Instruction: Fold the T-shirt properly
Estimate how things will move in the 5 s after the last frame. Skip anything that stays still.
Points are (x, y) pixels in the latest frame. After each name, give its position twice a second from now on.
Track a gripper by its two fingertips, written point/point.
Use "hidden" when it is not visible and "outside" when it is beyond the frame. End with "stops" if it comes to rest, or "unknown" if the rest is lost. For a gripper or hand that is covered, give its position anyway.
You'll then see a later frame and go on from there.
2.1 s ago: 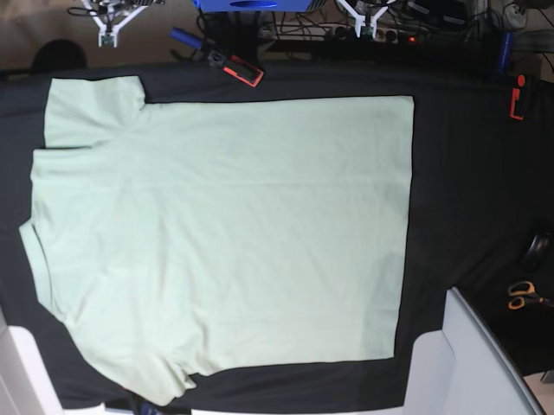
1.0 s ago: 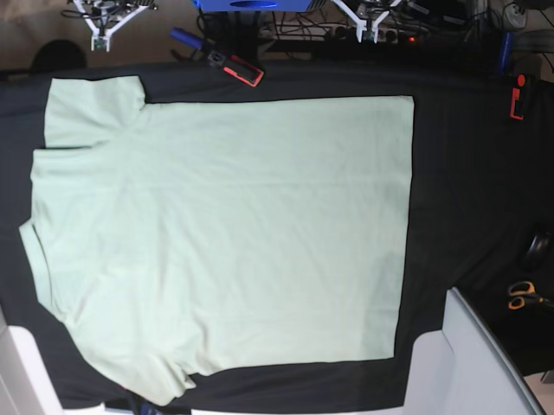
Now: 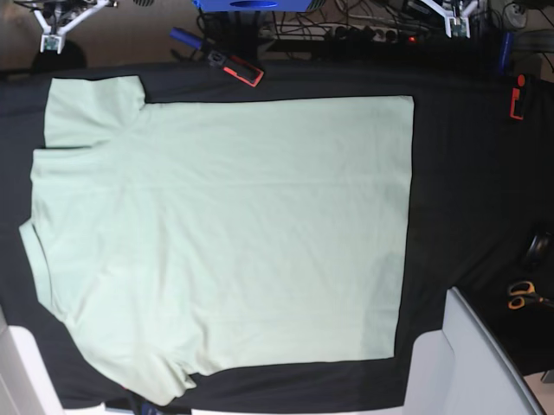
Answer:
robot's left gripper: (445, 20)/(444, 20) (468, 70)/(468, 70) (482, 98)/(481, 98) (482, 97)/(481, 97) (482, 103)/(481, 103) (482, 103)/(481, 103) (482, 106)/(481, 106) (476, 96)/(456, 104) (433, 97)/(414, 105) (411, 104)/(392, 111) (400, 106)/(399, 106)
robot's right gripper: (74, 17)/(72, 16) (34, 73)/(32, 72) (41, 116)/(39, 115) (61, 92)/(37, 75) (67, 103)/(44, 86) (73, 105)/(55, 92) (76, 100)/(64, 92) (73, 94)/(72, 93) (78, 98)/(77, 98) stops

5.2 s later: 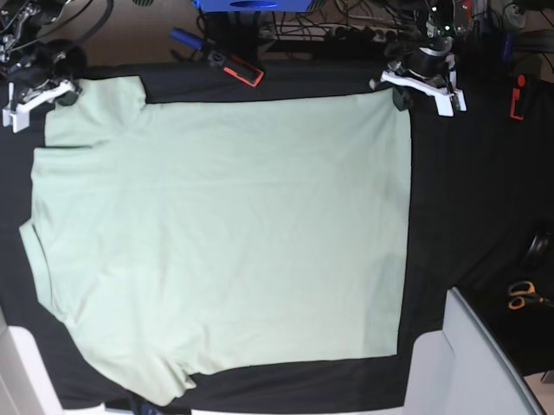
light green T-shirt: (216, 229) (216, 225) (215, 227) (214, 236) (214, 246) (214, 257) (214, 265) (214, 269) (215, 272) (216, 274) (216, 276)
robot's left gripper: (398, 101)/(397, 101) (403, 108)/(402, 108) (405, 119)/(404, 120) (410, 152)/(408, 153) (402, 170)/(401, 171) (400, 186)/(399, 186) (397, 204)/(396, 204) (394, 214)/(393, 215) (397, 221)/(396, 221) (385, 233)/(384, 233) (388, 246)/(387, 247)
robot's right gripper: (77, 96)/(76, 95) (59, 84)/(58, 84) (60, 107)/(59, 107) (48, 142)/(47, 142) (57, 178)/(56, 177) (73, 212)/(72, 212) (65, 227)/(64, 227) (65, 248)/(64, 248) (76, 261)/(75, 260) (82, 274)/(81, 274) (81, 286)/(80, 286)

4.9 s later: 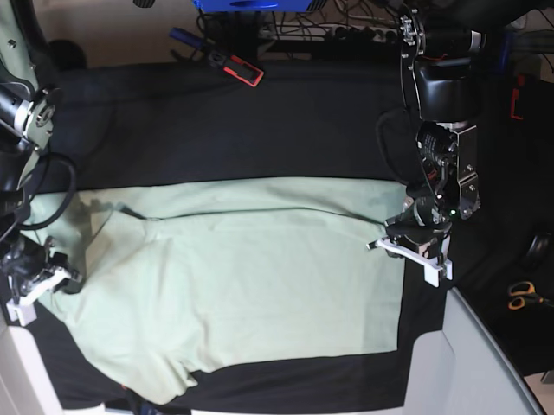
robot's left gripper: (388, 246)/(387, 247) (397, 246)/(395, 247) (401, 233)/(399, 234) (402, 246)/(400, 246) (402, 254)/(401, 254) (435, 250)/(414, 258) (441, 155)/(422, 165) (432, 156)/(413, 166) (433, 151)/(414, 161) (430, 150)/(411, 160) (421, 160)/(395, 175)
robot's right gripper: (81, 286)/(80, 285) (85, 287)/(84, 287) (91, 294)/(90, 294) (95, 299)/(94, 299) (95, 299)/(93, 299) (67, 278)/(45, 263) (51, 207)/(39, 182) (47, 217)/(41, 190) (48, 231)/(44, 205) (60, 223)/(57, 214) (58, 219)/(58, 218)

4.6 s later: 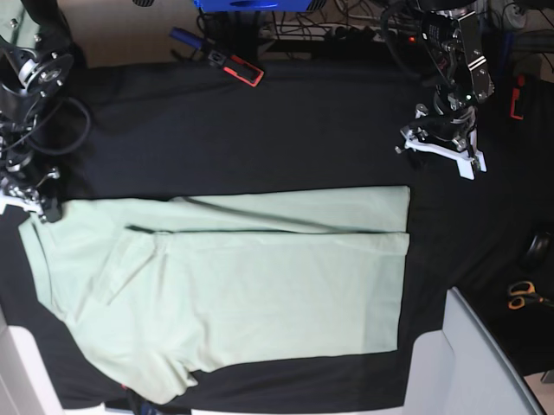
light green T-shirt: (216, 282) (216, 282) (216, 282) (217, 281) (219, 278) (226, 271) (230, 261) (228, 247) (227, 233) (227, 219) (230, 203)
robot's left gripper: (430, 151)/(411, 161) (419, 167)/(393, 182) (405, 186)/(381, 203) (397, 199)/(375, 215) (386, 196)/(385, 196) (396, 179)/(395, 180) (403, 174)/(401, 175) (405, 155)/(403, 156) (410, 146)/(409, 146) (414, 132)/(412, 133) (415, 104)/(414, 104)
robot's right gripper: (59, 220)/(58, 217) (59, 219)/(59, 218) (61, 217)/(61, 216) (61, 217)/(61, 216) (61, 217)/(60, 216) (66, 210)/(66, 209) (53, 198)/(53, 197) (55, 173)/(55, 173) (58, 154)/(58, 154) (59, 138)/(59, 138) (59, 117)/(58, 117)

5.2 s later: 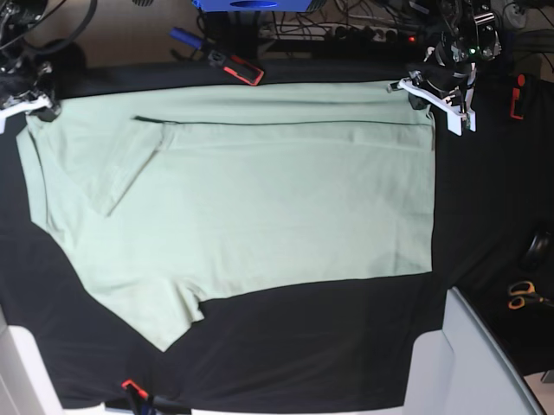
light green T-shirt: (230, 195) (231, 189) (232, 184) stops
robot's left gripper: (415, 98)/(413, 98) (417, 88)/(415, 89) (438, 71)/(420, 76) (514, 111)/(496, 120) (474, 185)/(454, 189) (491, 179)/(471, 182) (500, 174)/(481, 179) (498, 193)/(469, 205) (456, 232)/(428, 245) (449, 230)/(422, 244) (429, 236)/(419, 240)
robot's right gripper: (54, 115)/(54, 115) (58, 101)/(58, 100) (67, 98)/(53, 86) (14, 150)/outside (63, 254)/(42, 245) (80, 263)/(56, 248) (108, 260)/(83, 251) (97, 254)/(96, 254) (97, 258)/(96, 258) (91, 258)/(90, 258) (93, 258)/(92, 258)

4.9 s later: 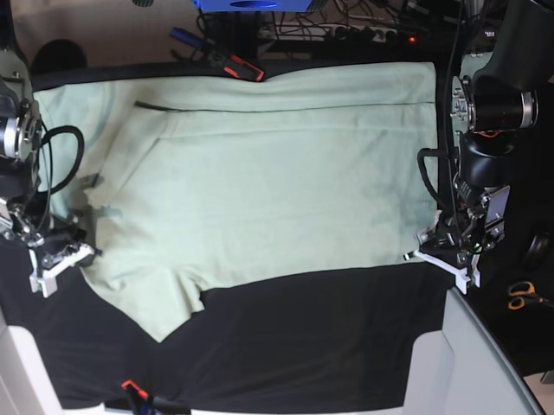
light green T-shirt: (231, 184) (231, 184) (228, 183) (225, 182) (219, 173) (216, 165) (218, 156) stops
robot's left gripper: (431, 236)/(417, 241) (423, 237)/(421, 237) (410, 226)/(409, 226) (416, 223)/(415, 223) (432, 214)/(431, 214) (447, 190)/(446, 190) (446, 179)/(445, 179) stops
robot's right gripper: (92, 258)/(92, 258) (93, 258)/(92, 258) (91, 253)/(90, 253) (84, 260)/(83, 260) (85, 247)/(84, 247) (79, 230)/(78, 230) (81, 214)/(69, 212) (86, 232)/(65, 227) (97, 228)/(83, 226) (82, 235)/(81, 235) (65, 236)/(63, 236)

